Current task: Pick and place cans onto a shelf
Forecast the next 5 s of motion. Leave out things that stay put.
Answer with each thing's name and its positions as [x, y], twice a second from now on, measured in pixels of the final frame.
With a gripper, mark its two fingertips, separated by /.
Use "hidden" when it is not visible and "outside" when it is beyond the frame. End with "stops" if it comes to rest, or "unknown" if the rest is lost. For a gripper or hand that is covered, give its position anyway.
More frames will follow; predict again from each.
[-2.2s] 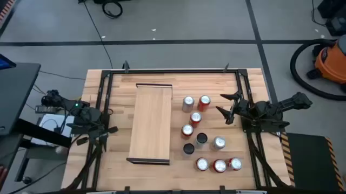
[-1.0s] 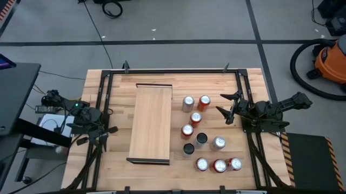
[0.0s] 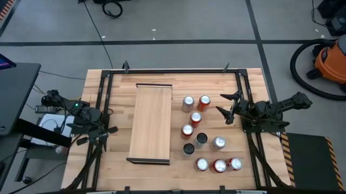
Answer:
robot's left gripper: [105, 152]/[101, 153] [123, 135]/[121, 138] [123, 129]/[122, 132] [127, 105]/[127, 108] [122, 92]/[122, 94] [119, 87]/[118, 88] [123, 87]/[122, 89] [124, 86]/[125, 91] [125, 85]/[126, 91] [126, 86]/[127, 92] [128, 90]/[130, 96]
robot's right gripper: [215, 106]/[220, 94] [215, 106]/[220, 94] [232, 90]/[233, 82] [240, 81]/[242, 75] [244, 73]/[244, 72] [229, 81]/[231, 77] [211, 91]/[218, 82] [202, 100]/[208, 89] [200, 104]/[205, 92] [200, 109]/[204, 99] [200, 104]/[204, 95]

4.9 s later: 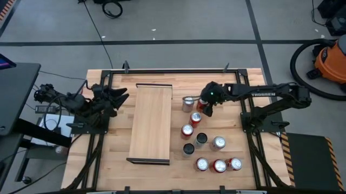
red soda can: [203, 103] [194, 95] [178, 93] [164, 95] [162, 95] [162, 94] [162, 94] [161, 94] [155, 91] [148, 89] [145, 89]
robot's left gripper: [128, 90]/[130, 95] [126, 89]/[128, 95] [124, 89]/[127, 95] [131, 95]/[135, 102] [133, 97]/[138, 105] [133, 98]/[138, 106] [130, 94]/[136, 102] [130, 91]/[136, 99] [130, 93]/[136, 100] [129, 95]/[135, 103] [127, 96]/[133, 104]
robot's right gripper: [200, 107]/[203, 98] [195, 94]/[199, 84] [173, 96]/[175, 84] [161, 99]/[162, 88] [158, 98]/[159, 86] [163, 91]/[165, 77] [171, 100]/[172, 88] [165, 94]/[166, 86] [163, 93]/[163, 87] [155, 94]/[156, 89] [152, 93]/[152, 87]

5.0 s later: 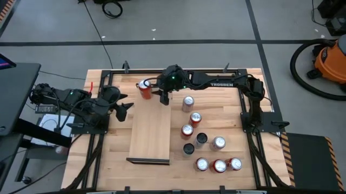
red soda can: [195, 120] [195, 120] [195, 120] [195, 120] [194, 120] [194, 119] [183, 101] [170, 90] [166, 90] [171, 94] [181, 98]
robot's left gripper: [128, 96]/[133, 104] [128, 99]/[134, 107] [128, 96]/[133, 104] [127, 97]/[130, 106] [126, 97]/[130, 107] [126, 97]/[130, 106] [129, 101]/[131, 110] [125, 92]/[128, 100] [124, 91]/[129, 100] [147, 99]/[151, 109] [169, 97]/[173, 110]
robot's right gripper: [152, 93]/[152, 87] [166, 94]/[167, 89] [187, 116]/[188, 106] [190, 119]/[195, 109] [192, 123]/[198, 112] [193, 122]/[197, 112] [183, 103]/[188, 93] [169, 95]/[173, 84] [166, 93]/[168, 82] [174, 99]/[174, 87] [186, 106]/[182, 94]

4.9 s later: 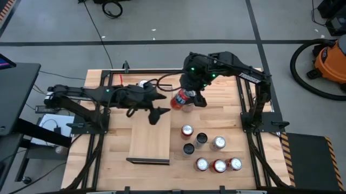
red soda can: [182, 98] [180, 98] [178, 98] [176, 96] [179, 88] [179, 79] [179, 78] [180, 77] [183, 77] [169, 84] [160, 88]
robot's left gripper: [166, 98]/[170, 110] [175, 97]/[180, 111] [175, 99]/[179, 110] [172, 96]/[176, 107] [177, 88]/[182, 99] [178, 78]/[183, 89] [178, 77]/[183, 89] [178, 77]/[184, 89] [165, 76]/[171, 91] [138, 79]/[146, 91] [130, 85]/[136, 95]
robot's right gripper: [185, 105]/[182, 93] [185, 107]/[181, 94] [181, 105]/[179, 93] [190, 95]/[190, 80] [191, 87]/[192, 73] [180, 86]/[181, 71] [170, 80]/[171, 66] [171, 79]/[172, 68] [175, 79]/[176, 68] [158, 88]/[159, 76] [152, 92]/[154, 82]

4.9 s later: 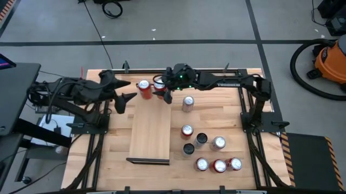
robot's left gripper: [131, 83]/[137, 94] [131, 88]/[136, 98] [130, 84]/[136, 94] [131, 81]/[137, 91] [132, 82]/[138, 90] [132, 73]/[138, 82] [130, 70]/[135, 82] [141, 77]/[145, 90] [140, 78]/[144, 88] [148, 70]/[153, 77] [145, 70]/[153, 78]
robot's right gripper: [153, 92]/[155, 82] [152, 92]/[154, 81] [151, 89]/[153, 76] [152, 83]/[154, 70] [169, 83]/[170, 69] [183, 86]/[185, 74] [185, 82]/[189, 71] [186, 83]/[192, 72] [179, 76]/[183, 65] [180, 79]/[180, 66] [183, 80]/[184, 68]

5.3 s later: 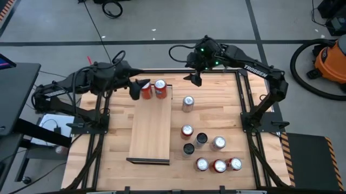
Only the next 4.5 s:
robot's left gripper: [143, 71]/[150, 80] [143, 76]/[148, 85] [140, 80]/[144, 87] [133, 78]/[139, 87] [133, 77]/[141, 87] [135, 82]/[141, 93] [135, 77]/[140, 90] [134, 76]/[143, 84] [139, 74]/[147, 81] [139, 72]/[146, 81]
robot's right gripper: [184, 79]/[185, 68] [188, 84]/[188, 72] [188, 90]/[188, 78] [189, 92]/[190, 80] [190, 96]/[189, 83] [188, 99]/[189, 86] [187, 96]/[189, 83] [187, 94]/[188, 81] [193, 99]/[193, 86] [190, 104]/[190, 90]

